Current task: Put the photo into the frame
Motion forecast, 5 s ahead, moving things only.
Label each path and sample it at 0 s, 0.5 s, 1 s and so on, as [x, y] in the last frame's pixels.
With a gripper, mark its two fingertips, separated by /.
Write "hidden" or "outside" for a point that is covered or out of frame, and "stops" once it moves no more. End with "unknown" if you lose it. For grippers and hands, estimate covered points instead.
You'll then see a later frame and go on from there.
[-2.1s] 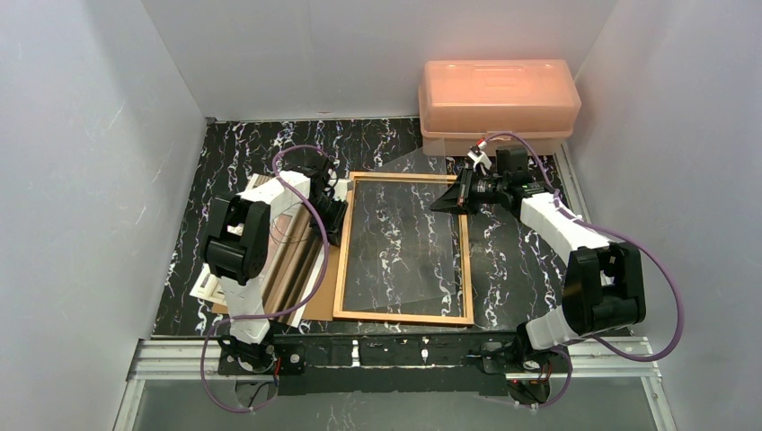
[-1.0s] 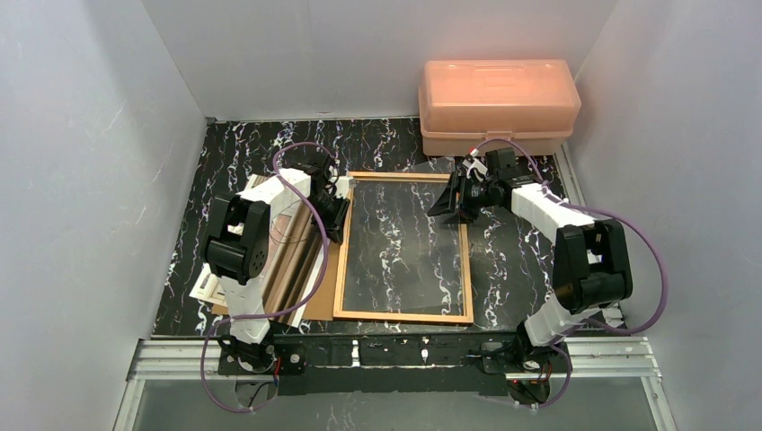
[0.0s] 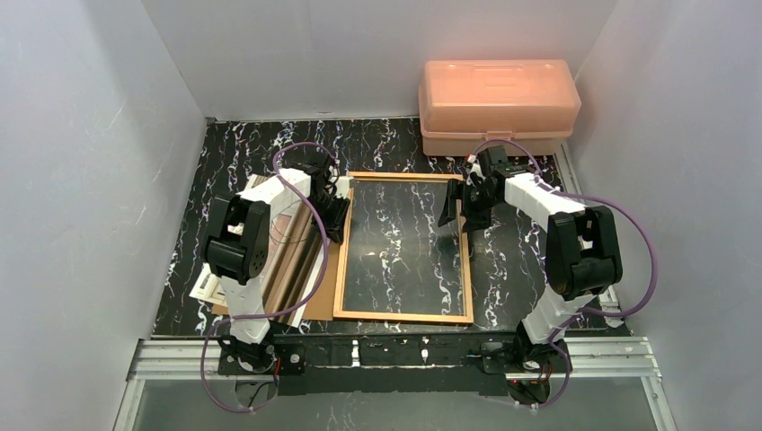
robot's right gripper: [439, 224]/[461, 230] [439, 227]/[464, 231] [435, 229]/[460, 232] [431, 234]/[456, 236] [430, 237]/[456, 236] [430, 237]/[457, 236] [429, 236]/[456, 235] [425, 219]/[452, 218] [426, 227]/[453, 225] [431, 240]/[458, 240] [436, 267]/[462, 266]

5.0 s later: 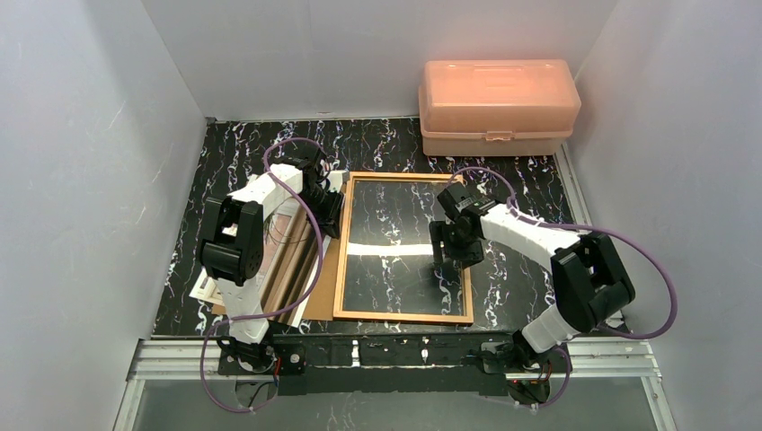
robot's left gripper: [335, 236]/[339, 237] [335, 238]/[338, 238] [333, 237]/[336, 238] [333, 237]/[336, 237] [333, 237]/[336, 237] [332, 237]/[335, 237] [328, 230]/[331, 230] [234, 195]/[255, 191] [215, 220]/[233, 220] [199, 219]/[218, 221] [203, 223]/[218, 224]
robot's right gripper: [437, 268]/[462, 266] [415, 277]/[433, 272] [397, 306]/[399, 304] [399, 311]/[400, 310] [400, 304]/[401, 303] [402, 305]/[403, 305] [390, 291]/[394, 288] [296, 248]/[318, 231] [312, 223]/[336, 218] [318, 214]/[341, 210] [324, 214]/[347, 211]

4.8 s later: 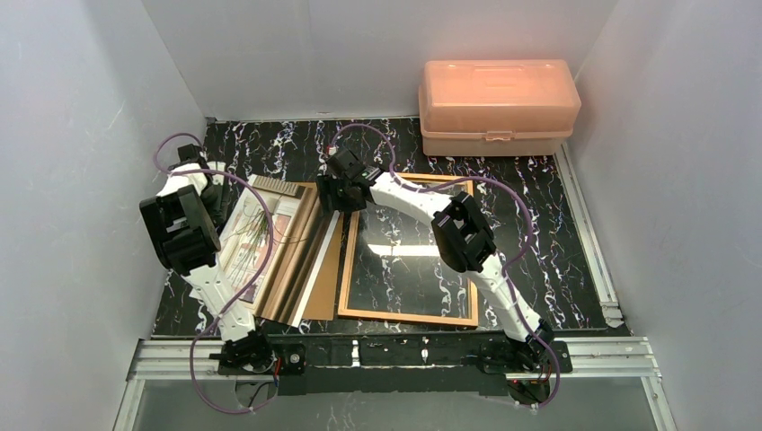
robot's left gripper: [201, 222]/[218, 224] [213, 223]/[219, 224] [216, 224]/[220, 224] [216, 223]/[221, 223] [202, 223]/[213, 224] [212, 221]/[221, 222] [218, 220]/[227, 221] stops
robot's right gripper: [323, 214]/[347, 211] [321, 207]/[343, 209] [318, 203]/[339, 207] [323, 199]/[345, 204] [323, 199]/[344, 204] [323, 197]/[343, 203] [326, 194]/[344, 202] [327, 196]/[344, 203] [321, 201]/[337, 206] [323, 192]/[344, 196] [325, 199]/[347, 204]

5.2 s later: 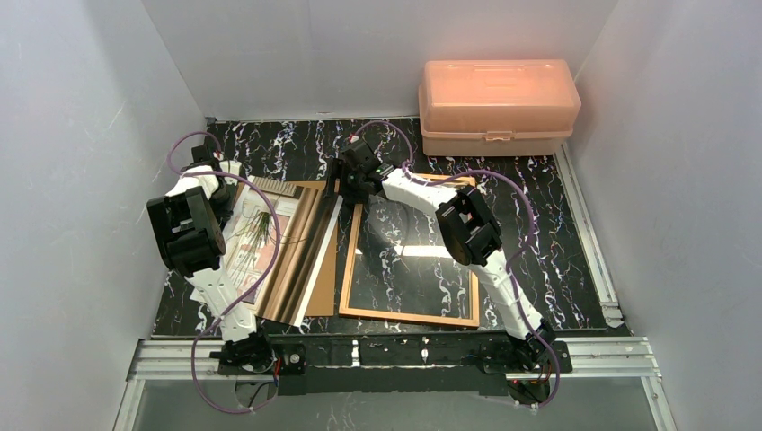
printed photo with white back: [272, 245] [273, 247] [274, 248] [277, 239] [282, 225] [306, 183] [372, 168] [402, 266] [402, 273] stops
robot's left gripper: [221, 220]/[227, 221] [222, 220]/[228, 221] [222, 220]/[228, 221] [223, 221]/[228, 222] [224, 221]/[237, 222] [216, 191]/[236, 190] [221, 188]/[241, 185] [235, 194]/[254, 192] [288, 199]/[305, 204] [312, 222]/[326, 227] [318, 233]/[331, 238]
robot's right gripper: [325, 197]/[347, 201] [323, 194]/[344, 200] [319, 194]/[337, 200] [328, 199]/[334, 201] [330, 195]/[330, 195] [330, 116]/[330, 116] [366, 158]/[366, 158] [375, 277]/[379, 268] [408, 279]/[438, 271] [462, 256]/[490, 274] [468, 272]/[491, 295]

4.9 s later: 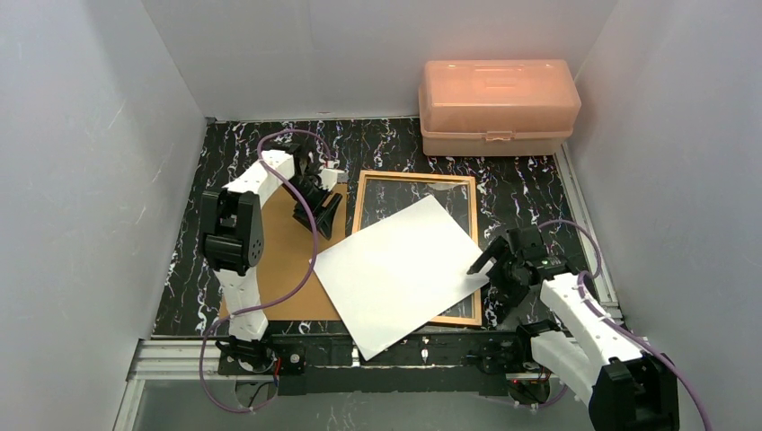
printed photo with white back: [401, 273] [399, 271] [394, 267] [384, 262] [379, 261] [381, 239] [406, 254] [416, 240] stops
robot's left gripper: [317, 233]/[330, 238] [320, 235]/[330, 240] [323, 243]/[332, 247] [324, 246]/[332, 249] [324, 250]/[331, 253] [322, 250]/[332, 254] [316, 225]/[328, 229] [315, 234]/[327, 237] stops
robot's right gripper: [470, 272]/[494, 295] [467, 255]/[486, 277] [466, 247]/[480, 261] [456, 234]/[465, 245] [444, 244]/[447, 247] [445, 199]/[445, 199] [459, 204]/[459, 204] [453, 179]/[453, 179] [447, 177]/[447, 177] [443, 182]/[443, 182] [437, 183]/[462, 179]

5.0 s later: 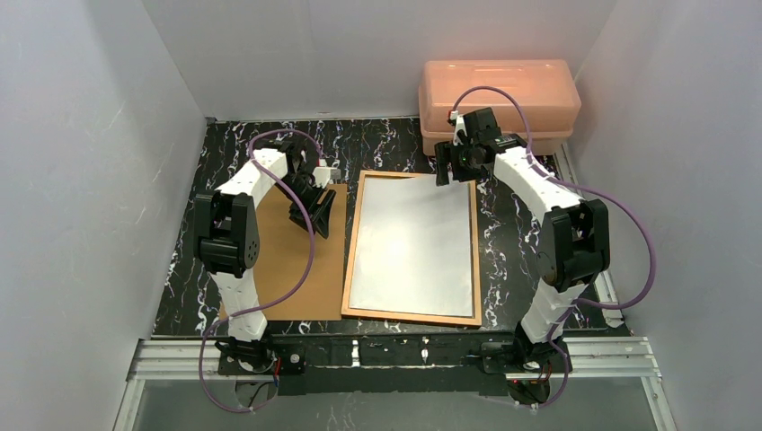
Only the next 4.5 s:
robot's left gripper: [316, 234]/[327, 236] [316, 230]/[328, 233] [324, 232]/[335, 235] [334, 237]/[343, 240] [337, 242]/[343, 244] [339, 243]/[344, 245] [340, 245]/[345, 246] [334, 232]/[345, 235] [238, 214]/[257, 214] [219, 247]/[237, 244]
robot's right gripper: [438, 183]/[462, 179] [449, 190]/[474, 188] [452, 244]/[476, 247] [450, 252]/[472, 257] [454, 248]/[476, 255] [453, 249]/[473, 256] [450, 254]/[470, 261] [447, 230]/[469, 236] [336, 224]/[361, 219] [316, 247]/[340, 239]

